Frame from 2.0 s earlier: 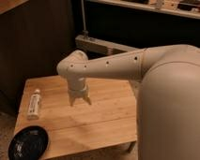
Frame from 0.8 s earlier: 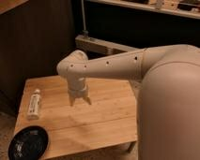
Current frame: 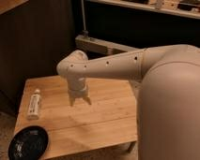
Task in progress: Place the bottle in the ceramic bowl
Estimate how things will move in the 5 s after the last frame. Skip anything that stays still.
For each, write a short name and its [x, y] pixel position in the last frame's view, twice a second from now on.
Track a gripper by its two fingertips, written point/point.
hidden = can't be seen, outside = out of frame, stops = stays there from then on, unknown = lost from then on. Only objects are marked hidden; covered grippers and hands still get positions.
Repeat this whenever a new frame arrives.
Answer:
robot's right gripper: [71, 104]/[90, 102] [71, 104]/[90, 102] [71, 104]/[90, 102] [71, 104]/[90, 102] [71, 104]/[90, 102] [65, 98]/[84, 97] [61, 89]/[79, 92] [53, 86]/[72, 88] [46, 86]/[65, 87] [41, 86]/[59, 87] [35, 85]/[54, 86]

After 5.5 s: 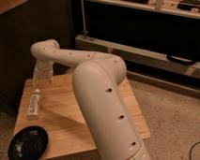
robot's right gripper: [33, 84]/[51, 85] [32, 85]/[50, 85] [32, 85]/[50, 85] [30, 86]/[49, 87] [25, 89]/[44, 89] [23, 95]/[42, 93] [23, 97]/[42, 95] [21, 100]/[40, 98] [22, 101]/[40, 99] [21, 102]/[40, 100] [21, 104]/[40, 101]

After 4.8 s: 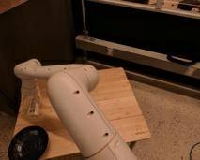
white plastic bottle: [34, 105] [34, 105] [33, 105] [31, 104] [30, 101] [28, 98] [27, 99] [25, 105] [21, 111] [20, 117] [20, 123]
robot's right gripper: [21, 103]/[39, 100] [22, 105]/[40, 102] [23, 105]/[41, 103] [27, 105]/[35, 104] [31, 104]/[32, 104] [29, 98]/[30, 98] [29, 97]/[31, 97] [27, 103]/[29, 103] [23, 110]/[24, 109] [21, 114]/[22, 113] [22, 121]/[23, 120]

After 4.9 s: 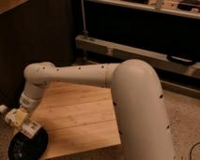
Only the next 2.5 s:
white plastic bottle: [21, 122] [17, 130] [19, 132] [21, 133] stops
robot's right gripper: [22, 119]/[23, 118] [18, 128]/[19, 127] [20, 131]/[21, 129] [20, 133]/[25, 127] [15, 138]/[28, 122] [13, 139]/[29, 121]

